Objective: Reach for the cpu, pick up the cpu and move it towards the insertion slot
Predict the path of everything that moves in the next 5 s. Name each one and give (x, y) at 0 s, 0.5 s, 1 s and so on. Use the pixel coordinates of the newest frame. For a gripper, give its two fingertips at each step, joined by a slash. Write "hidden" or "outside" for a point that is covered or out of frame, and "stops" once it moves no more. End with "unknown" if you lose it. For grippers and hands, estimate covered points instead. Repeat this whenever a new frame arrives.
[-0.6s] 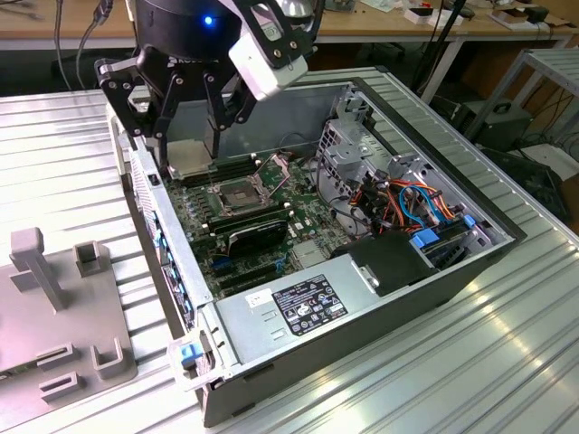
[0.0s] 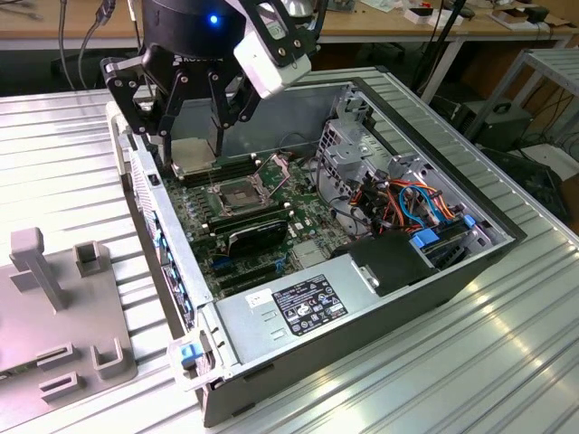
square silver CPU: (193, 155) (195, 153) (196, 153) (196, 153) (199, 151) (204, 148) (213, 142) (223, 136) (232, 133) (242, 130) (248, 129)
gripper: (214, 158)/(172, 166) (216, 157)/(175, 164) (217, 157)/(176, 164) (217, 157)/(176, 164) (218, 157)/(177, 163) (223, 153)/(183, 160) (231, 146)/(192, 152) (239, 140)/(202, 146) (249, 136)/(213, 141) (256, 134)/(222, 139) (263, 133)/(230, 138)

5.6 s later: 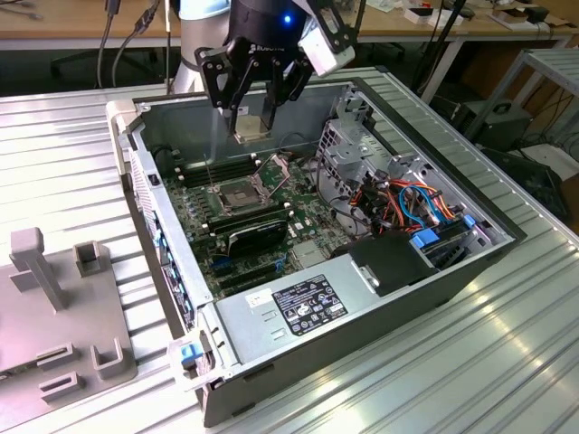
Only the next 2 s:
square silver CPU: (251, 128) (248, 122) (245, 117) (243, 112) (242, 108)
gripper: (264, 132)/(233, 136) (261, 128)/(231, 132) (258, 119)/(228, 123) (255, 112)/(226, 115) (255, 112)/(226, 115)

